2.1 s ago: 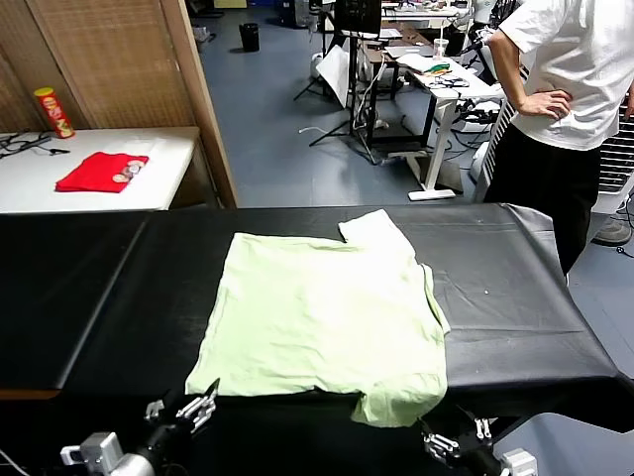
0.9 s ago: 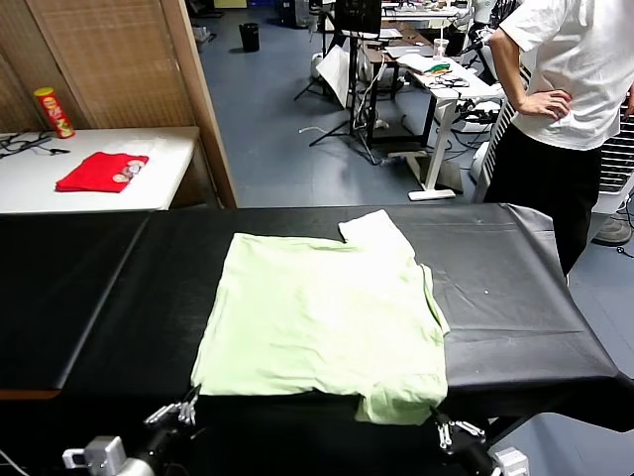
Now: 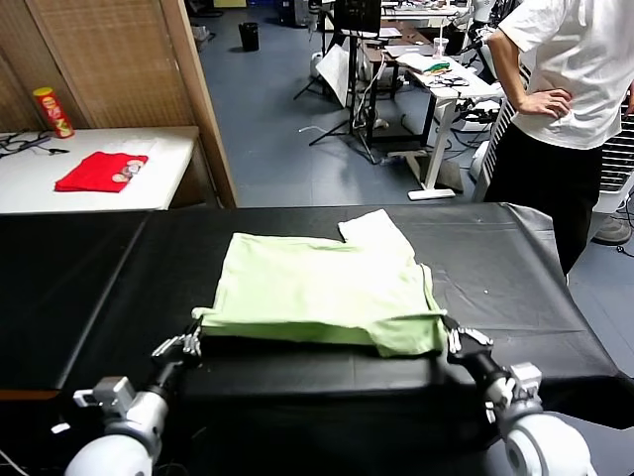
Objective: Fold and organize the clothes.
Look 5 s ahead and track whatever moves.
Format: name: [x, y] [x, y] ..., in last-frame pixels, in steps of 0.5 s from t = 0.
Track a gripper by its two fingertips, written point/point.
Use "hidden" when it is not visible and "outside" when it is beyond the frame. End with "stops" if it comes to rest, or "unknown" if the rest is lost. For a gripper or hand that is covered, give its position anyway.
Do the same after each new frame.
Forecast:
robot's left gripper: [204, 317]/[207, 316] [203, 310]/[209, 310] [182, 324]/[219, 322] [197, 331]/[218, 329] [203, 337]/[206, 337] [194, 350]/[197, 350] [186, 321]/[220, 320] [218, 265]/[251, 265] [236, 245]/[266, 245] [246, 234]/[274, 234] [239, 235]/[267, 233]
robot's right gripper: [439, 291]/[437, 292] [444, 295]/[423, 299] [444, 320]/[412, 328] [425, 330]/[421, 331] [432, 340]/[429, 341] [437, 347]/[430, 349] [463, 290]/[427, 300] [447, 243]/[415, 247] [427, 232]/[397, 234] [417, 239]/[388, 240] [414, 239]/[385, 240]

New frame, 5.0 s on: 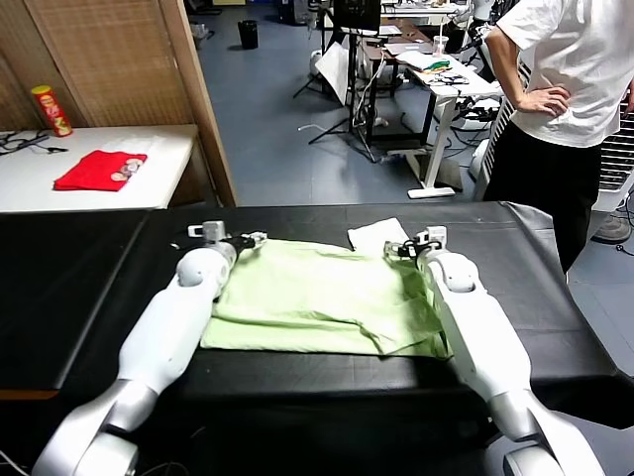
light green shirt: [329, 297] [325, 295] [321, 292] [317, 297] [315, 306] [317, 311] [319, 311] [318, 311] [316, 311] stops
robot's left gripper: [239, 235]/[267, 233] [254, 239]/[257, 239] [235, 236]/[238, 236] [213, 244]/[216, 244] [213, 283]/[216, 283] [218, 310]/[222, 311] [198, 295]/[231, 297] [208, 290]/[239, 288] [217, 290]/[220, 290] [203, 283]/[221, 283] [183, 311]/[216, 307]
robot's right gripper: [414, 239]/[385, 240] [401, 240]/[393, 240] [397, 223]/[394, 223] [407, 241]/[405, 242] [413, 270]/[411, 271] [417, 285]/[407, 289] [433, 253]/[400, 261] [415, 267]/[391, 270] [399, 270]/[395, 270] [414, 267]/[386, 271] [418, 267]/[385, 273]

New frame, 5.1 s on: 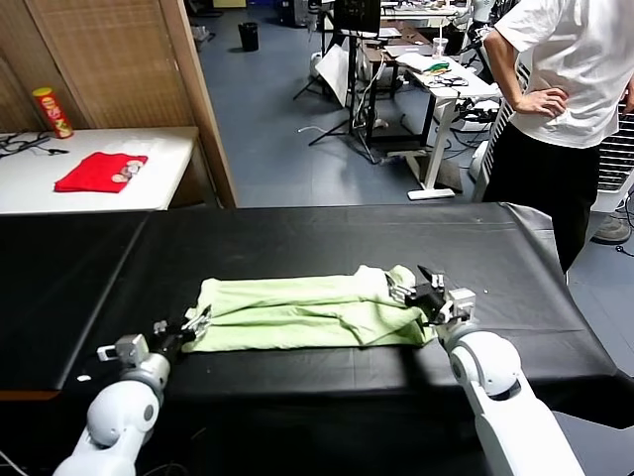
light green shirt: [312, 310] [294, 310] [267, 309] [261, 306] [283, 306] [289, 307] [290, 307] [291, 307] [291, 307] [281, 306] [260, 303]
robot's left gripper: [184, 316]/[216, 312] [206, 316]/[210, 315] [150, 301]/[154, 301] [199, 285]/[203, 285] [300, 284]/[304, 284] [323, 284]/[328, 284] [297, 278]/[332, 278] [244, 296]/[278, 294] [232, 299]/[259, 289] [241, 303]/[253, 294] [215, 294]/[218, 293]
robot's right gripper: [417, 265]/[384, 272] [416, 263]/[382, 269] [413, 259]/[380, 266] [418, 266]/[384, 273] [425, 273]/[390, 279] [415, 273]/[382, 280] [377, 265]/[345, 275] [368, 269]/[337, 287] [368, 257]/[334, 269] [367, 255]/[332, 268] [379, 257]/[344, 269]

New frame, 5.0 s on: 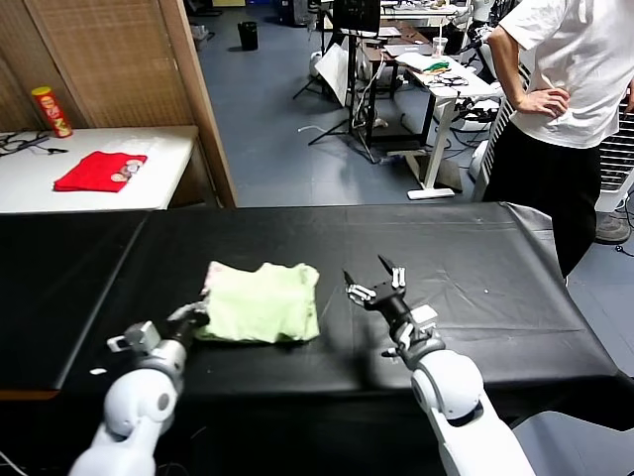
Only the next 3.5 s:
light green shirt: [260, 303] [151, 284] [166, 281] [233, 301] [245, 305] [247, 302] [256, 297] [259, 297]
robot's left gripper: [215, 294]/[218, 293] [114, 256]/[118, 256] [188, 262]/[191, 262] [288, 291]/[309, 295] [270, 296]/[309, 303] [246, 303]/[285, 307] [238, 311]/[277, 314] [216, 325]/[257, 329]
robot's right gripper: [379, 257]/[344, 269] [382, 262]/[347, 273] [385, 270]/[349, 281] [370, 285]/[337, 297] [335, 297]/[305, 299] [307, 287]/[302, 288] [331, 253]/[315, 266] [403, 291]/[367, 308]

